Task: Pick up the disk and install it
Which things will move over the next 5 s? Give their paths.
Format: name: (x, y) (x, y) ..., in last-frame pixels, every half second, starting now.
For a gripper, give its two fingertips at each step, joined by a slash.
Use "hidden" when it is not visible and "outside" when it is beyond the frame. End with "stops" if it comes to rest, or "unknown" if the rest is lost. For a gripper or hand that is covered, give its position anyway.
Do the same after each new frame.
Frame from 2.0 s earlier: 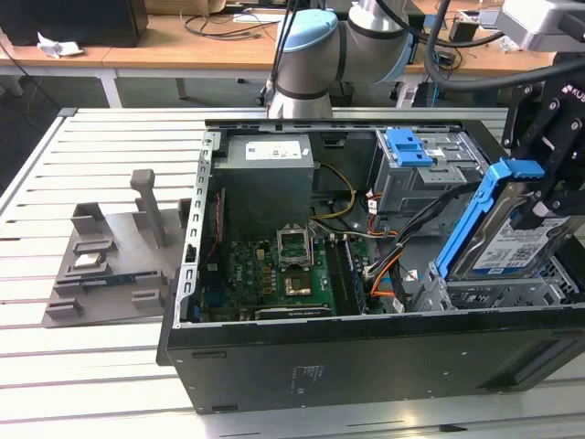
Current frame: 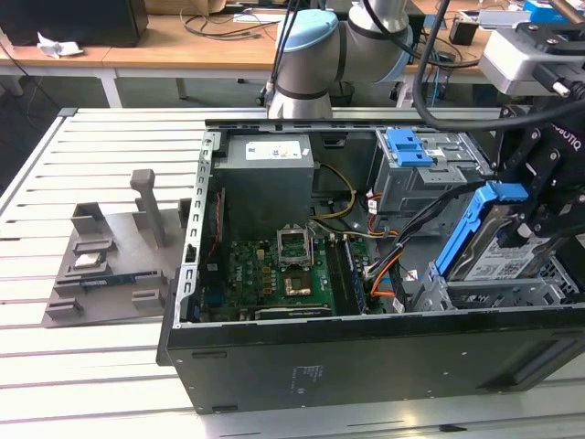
hard disk in blue caddy: (498, 245) (491, 257) (484, 269) (477, 280) (472, 290) stops
gripper: (502, 220)/(516, 241) (501, 225)/(512, 243) (506, 234)/(506, 234) (506, 234)/(506, 234) (507, 234)/(507, 234) (519, 223)/(519, 224) (523, 219)/(523, 220) (522, 220)/(522, 221) (521, 220)/(522, 221) (515, 214)/(528, 231) (512, 220)/(525, 237)

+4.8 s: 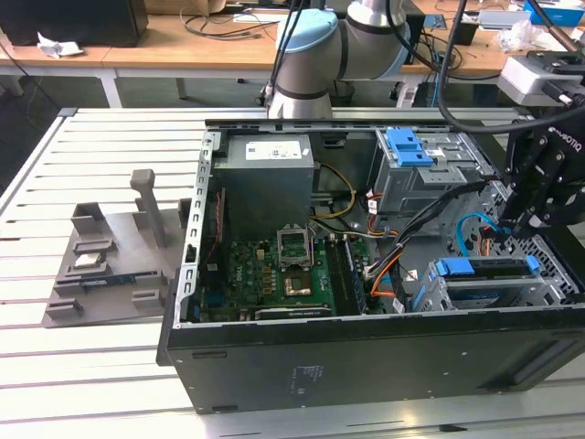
gripper: (513, 218)/(526, 235) (512, 221)/(524, 238) (513, 224)/(522, 236) (516, 228)/(519, 233) (519, 234)/(522, 238) (522, 248)/(525, 252) (515, 250)/(518, 255) (513, 251)/(517, 256) (513, 253)/(516, 257) stops

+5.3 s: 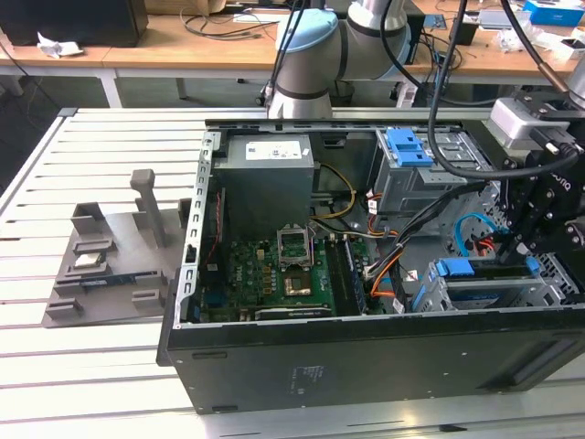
gripper: (510, 256)/(513, 261) (507, 252)/(516, 265) (511, 243)/(520, 257) (518, 240)/(521, 244) (526, 229)/(526, 230) (529, 225)/(529, 225) (529, 225)/(529, 225) (525, 220)/(533, 229) (521, 216)/(535, 233) (511, 220)/(525, 238) (505, 231)/(519, 249)

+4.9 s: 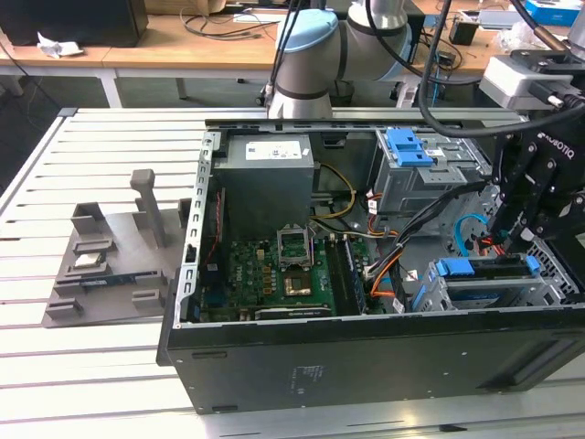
gripper: (506, 229)/(520, 247) (505, 231)/(519, 250) (506, 234)/(517, 247) (511, 240)/(512, 241) (511, 246)/(511, 247) (507, 253)/(507, 253) (507, 255)/(507, 256) (506, 259)/(506, 259) (505, 260)/(505, 260) (502, 257)/(502, 257) (500, 256)/(500, 256)

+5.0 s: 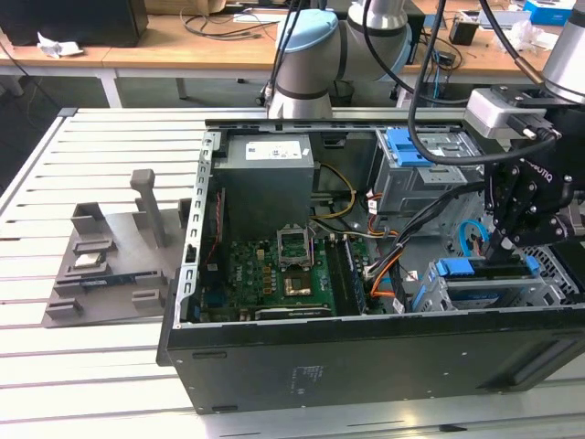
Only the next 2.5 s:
gripper: (500, 256)/(500, 256) (499, 256)/(500, 257) (497, 254)/(501, 259) (502, 243)/(507, 249) (514, 224)/(514, 225) (519, 214)/(519, 215)

